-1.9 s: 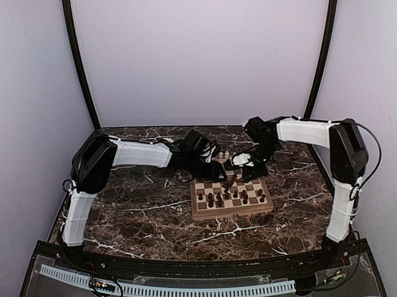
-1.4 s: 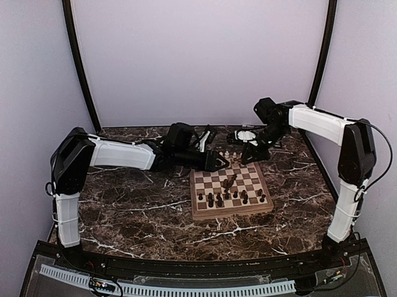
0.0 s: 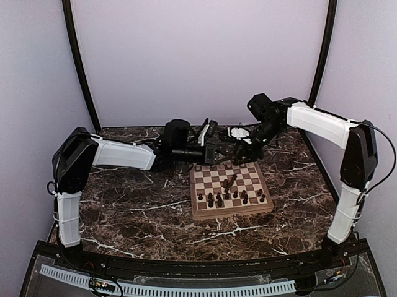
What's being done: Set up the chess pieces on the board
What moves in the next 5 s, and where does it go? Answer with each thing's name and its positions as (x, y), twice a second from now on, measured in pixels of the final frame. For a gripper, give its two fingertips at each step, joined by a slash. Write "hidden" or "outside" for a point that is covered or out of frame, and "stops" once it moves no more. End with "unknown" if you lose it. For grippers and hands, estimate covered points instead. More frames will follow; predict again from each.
dark rook: (233, 164) (245, 128) (247, 120) (238, 126) (236, 129) (234, 131) (231, 135) (227, 139) (211, 156) (202, 196) (202, 204)
dark pawn: (233, 157) (231, 150) (231, 140) (231, 134) (230, 134) (228, 134) (219, 129) (202, 121) (182, 117) (170, 117) (169, 116)
robot's left gripper: (229, 157)/(230, 157) (226, 153)/(227, 152) (225, 141)/(226, 141) (224, 136)/(225, 136) (222, 137)/(223, 137) (221, 136)/(222, 135) (221, 135)/(222, 135) (216, 136)/(217, 135) (180, 117)/(181, 117) (165, 119)/(167, 119) (164, 117)/(166, 117)
robot's right gripper: (235, 164)/(234, 157) (246, 130)/(249, 121) (251, 110)/(253, 112) (237, 125)/(238, 129) (236, 130)/(236, 135) (234, 131)/(234, 135) (233, 132)/(232, 135) (233, 129)/(233, 130) (216, 151)/(217, 149) (200, 199)/(200, 196) (203, 207)/(203, 204)

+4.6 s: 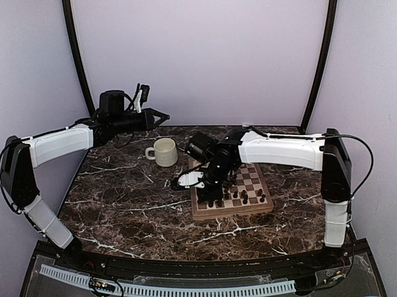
dark pawn: (169, 117) (169, 116) (169, 116) (169, 117) (170, 117) (200, 134) (221, 148) (228, 151) (230, 153) (231, 150) (233, 147)
robot's left gripper: (164, 118)/(166, 117) (164, 117)/(166, 117) (165, 117)/(166, 117) (165, 117)/(167, 117) (166, 118)/(167, 117) (195, 132)/(196, 132) (219, 148)/(220, 148) (226, 151)/(227, 151) (226, 153)/(229, 153) (226, 151)/(229, 150) (228, 147)/(230, 147)
robot's right gripper: (201, 201)/(201, 198) (203, 206)/(203, 203) (204, 207)/(203, 204) (202, 207)/(202, 203) (200, 206)/(200, 197) (226, 140)/(229, 131) (232, 151)/(235, 139) (228, 158)/(229, 148) (231, 158)/(232, 154) (234, 154)/(235, 151) (234, 153)/(235, 150)

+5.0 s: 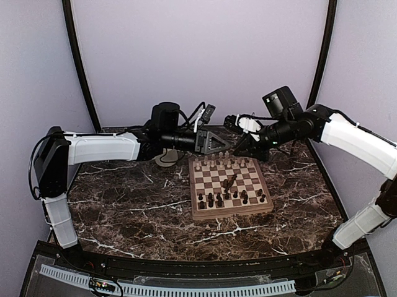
dark pawn: (233, 147) (236, 146) (240, 153) (246, 171) (252, 188) (253, 192) stops
robot's left gripper: (228, 147)/(229, 147) (230, 148)/(231, 148) (244, 147)/(245, 148) (255, 171)/(256, 173) (255, 187)/(256, 190) (253, 187)/(254, 189) (252, 189)/(253, 191) (251, 190)/(252, 193) (251, 189)/(253, 195) (250, 182)/(254, 191) (227, 154)/(233, 158)
robot's right gripper: (234, 153)/(235, 150) (235, 153)/(236, 149) (271, 148)/(276, 139) (286, 164)/(293, 159) (284, 164)/(292, 159) stops

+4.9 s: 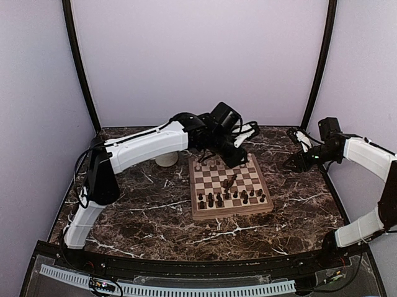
robot's left gripper: (239, 156)/(245, 162) (220, 172)/(226, 176) (230, 170)/(238, 174) (222, 178)/(232, 183) (215, 180)/(227, 186) (217, 182)/(224, 186) (218, 182)/(226, 187) (214, 182)/(221, 186) (212, 183)/(219, 186) (212, 183)/(220, 188) (210, 185)/(218, 190)
robot's right gripper: (283, 165)/(290, 160) (273, 169)/(277, 163) (265, 157)/(268, 154) (265, 157)/(269, 154) (258, 164)/(262, 160) (249, 176)/(250, 170) (240, 181)/(241, 174) (235, 181)/(235, 172) (234, 180)/(233, 175) (236, 186)/(235, 182) (237, 188)/(236, 183)

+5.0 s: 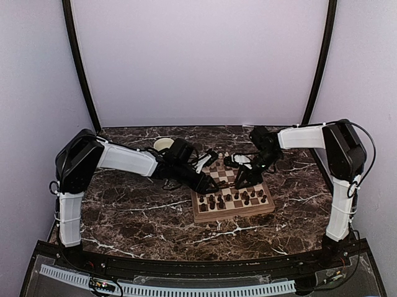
tall dark chess piece: (228, 186) (225, 186) (225, 187) (225, 187) (226, 187) (227, 186) (230, 183) (233, 181) (234, 181) (235, 181) (245, 174)
robot's left gripper: (210, 185)/(218, 190) (207, 184)/(215, 191) (212, 182)/(218, 191) (216, 181)/(221, 188) (217, 184)/(221, 192) (217, 184)/(221, 191) (218, 184)/(221, 188) (218, 182)/(222, 189) (220, 185)/(223, 190) (222, 184)/(224, 188) (224, 184)/(225, 186)
robot's right gripper: (237, 188)/(236, 183) (234, 186)/(234, 183) (234, 186)/(234, 184) (235, 187)/(235, 185) (236, 187)/(236, 184) (237, 186)/(237, 184) (241, 181)/(241, 178) (244, 181)/(244, 178) (244, 180)/(244, 178) (244, 180)/(244, 178) (251, 174)/(251, 172)

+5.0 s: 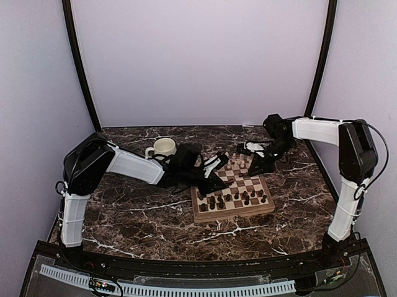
tall dark chess piece: (245, 174) (248, 170) (240, 173) (238, 172) (236, 171) (234, 170) (232, 167) (233, 165) (233, 162) (234, 160) (236, 160)
robot's left gripper: (224, 184)/(225, 186) (221, 181)/(226, 188) (223, 168)/(229, 176) (228, 171)/(232, 176) (227, 173)/(232, 177) (230, 173)/(231, 175) (228, 174)/(229, 175) (228, 162)/(230, 164) (229, 161)/(230, 164) (229, 161)/(230, 163) (205, 139)/(219, 148)
robot's right gripper: (250, 175)/(250, 173) (253, 170)/(253, 168) (246, 172)/(246, 169) (240, 172)/(240, 169) (238, 169)/(237, 166) (237, 170)/(237, 167) (245, 153)/(246, 145) (240, 148)/(241, 147) (233, 155)/(234, 155) (233, 156)/(233, 156) (239, 151)/(240, 149)

